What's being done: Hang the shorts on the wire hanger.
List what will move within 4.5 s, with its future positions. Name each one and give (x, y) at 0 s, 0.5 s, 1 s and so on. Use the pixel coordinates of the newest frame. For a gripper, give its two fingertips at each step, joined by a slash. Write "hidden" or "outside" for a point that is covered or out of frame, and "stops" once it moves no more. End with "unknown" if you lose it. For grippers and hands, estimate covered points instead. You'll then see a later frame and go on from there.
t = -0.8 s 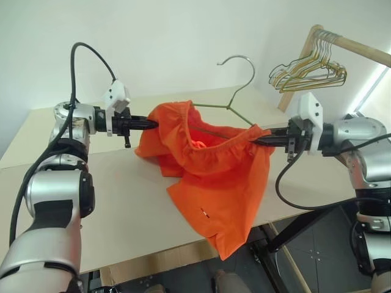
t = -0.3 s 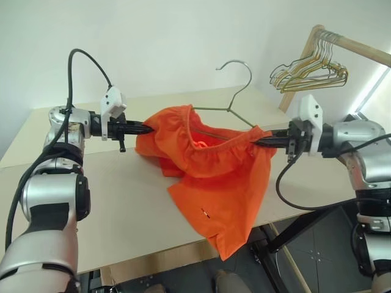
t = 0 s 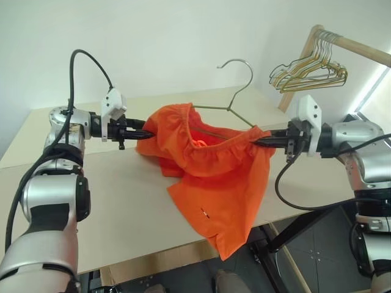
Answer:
orange shorts: (212, 168) (225, 169) (277, 156) (323, 143) (339, 141) (333, 149) (330, 155) (333, 157) (352, 167) (380, 193)
green wire hanger: (224, 115) (250, 121) (327, 115) hidden hidden hidden hidden hidden hidden hidden
left gripper: (153, 124)/(155, 135) (132, 93)/(139, 114) (148, 85)/(154, 107) (155, 92)/(164, 112) (159, 95)/(168, 115) (161, 96)/(171, 117) (161, 97)/(170, 118) (148, 105)/(159, 125) (107, 140)/(124, 155) (85, 165)/(108, 178)
right gripper: (252, 142)/(255, 138) (270, 146)/(273, 143) (322, 141)/(324, 137) outside outside outside outside outside (237, 130)/(255, 113) (225, 157)/(233, 136)

